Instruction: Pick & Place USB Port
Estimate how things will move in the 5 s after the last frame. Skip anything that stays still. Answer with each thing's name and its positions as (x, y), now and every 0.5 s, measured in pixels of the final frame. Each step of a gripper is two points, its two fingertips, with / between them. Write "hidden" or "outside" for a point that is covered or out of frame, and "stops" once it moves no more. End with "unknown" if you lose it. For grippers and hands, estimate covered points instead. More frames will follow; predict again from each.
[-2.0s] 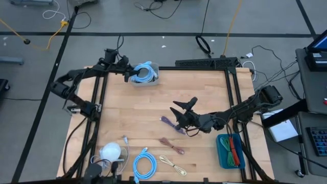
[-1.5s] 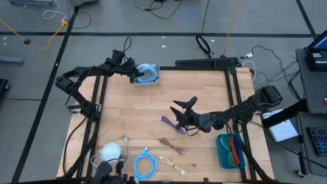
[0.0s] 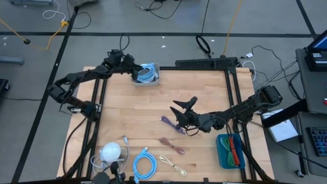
robot's left gripper: (143, 68)/(143, 68) (141, 68)/(141, 68) (144, 69)/(145, 70) (140, 69)/(141, 69) (140, 65)/(142, 67) (137, 65)/(140, 67) (128, 69)/(128, 69) (134, 72)/(134, 72) (135, 74)/(135, 74) stops

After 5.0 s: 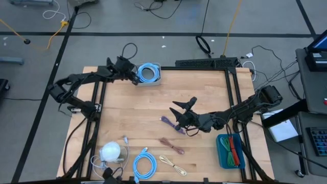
purple cable bundle: (172, 125) (172, 125) (172, 125) (171, 125) (170, 126) (170, 127) (170, 127) (169, 127) (189, 132) (213, 139) (226, 148)
robot's left gripper: (136, 75)/(136, 75) (141, 73)/(141, 73) (152, 110)/(152, 113) (149, 112)/(149, 116) (146, 108)/(147, 111) stops
robot's right gripper: (170, 107)/(173, 102) (170, 107)/(173, 102) (170, 109)/(173, 104) (175, 123)/(176, 118) (172, 128)/(173, 123) (171, 129)/(172, 124) (168, 131)/(170, 126) (170, 128)/(171, 126) (177, 115)/(178, 115) (223, 130)/(223, 130) (228, 149)/(228, 149)

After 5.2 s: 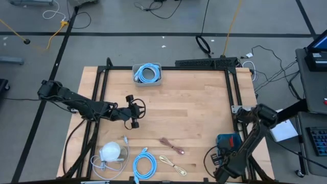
pink cable bundle: (172, 146) (172, 146) (172, 146) (172, 146) (172, 146) (172, 146) (172, 146) (172, 143) (181, 134) (209, 131) (224, 144)
robot's right gripper: (229, 150)/(229, 150) (228, 149)/(233, 147) (194, 128)/(198, 123) (177, 133)/(180, 128) (173, 147)/(175, 142) (173, 147)/(175, 143) (173, 150)/(174, 145) (174, 146)/(174, 146) (184, 125)/(184, 125) (212, 127)/(212, 127) (233, 151)/(233, 151)

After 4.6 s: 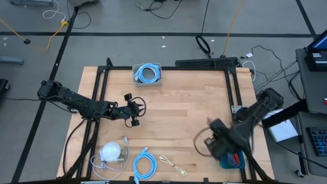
pink cable bundle: (215, 130) (226, 148) (226, 149) stops
robot's left gripper: (144, 105)/(145, 108) (145, 105)/(145, 108) (145, 106)/(145, 108) (145, 106)/(146, 108) (152, 126)/(150, 129) (143, 141)/(142, 144) (144, 147)/(144, 151) (143, 149)/(145, 160) (153, 142)/(150, 151) (151, 147)/(147, 156) (150, 152)/(147, 162)
robot's right gripper: (217, 133)/(217, 133) (232, 151)/(232, 151) (232, 153)/(232, 153) (221, 145)/(226, 143) (194, 112)/(198, 107) (185, 102)/(188, 98) (184, 98)/(186, 94) (186, 97)/(188, 93) (186, 96)/(188, 92) (188, 95)/(190, 91) (188, 93)/(191, 89)

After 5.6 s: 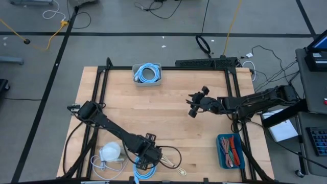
coiled light blue cable: (144, 166) (144, 165) (146, 162) (146, 162) (146, 162) (146, 162) (146, 164) (147, 151) (149, 139) (158, 118) (162, 105)
robot's left gripper: (152, 149)/(149, 158) (148, 158)/(145, 167) (150, 155)/(147, 165) (153, 152)/(149, 161) (151, 148)/(146, 156) (152, 150)/(148, 157) (151, 152)/(147, 159) (149, 151)/(148, 152) (146, 128)/(146, 128) (151, 111)/(152, 112) (153, 97)/(154, 98)
robot's right gripper: (186, 99)/(188, 94) (187, 102)/(189, 98) (188, 103)/(191, 100) (188, 103)/(191, 100) (188, 103)/(191, 100) (188, 103)/(191, 100) (189, 103)/(191, 100) (189, 103)/(191, 100) (187, 104)/(190, 101) (179, 115)/(180, 111) (174, 115)/(176, 110)

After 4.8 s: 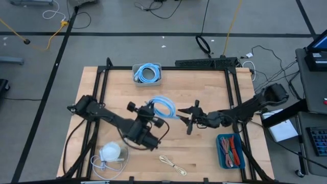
coiled light blue cable: (162, 107) (162, 102) (163, 103) (163, 104) (161, 110) (167, 109) (172, 120) (169, 125) stops
robot's left gripper: (153, 101)/(153, 102) (152, 96)/(153, 97) (152, 98)/(153, 98) (157, 98)/(157, 99) (156, 107)/(158, 109) (140, 137)/(141, 139) (132, 109)/(135, 112) (156, 104)/(156, 113) (158, 113)/(157, 121) (160, 123)/(156, 131) (163, 115)/(161, 123)
robot's right gripper: (177, 115)/(178, 110) (176, 113)/(178, 108) (174, 116)/(175, 111) (173, 116)/(174, 111) (172, 114)/(172, 113) (176, 113)/(177, 112) (187, 121)/(187, 120) (179, 125)/(179, 125) (178, 130)/(178, 129) stops

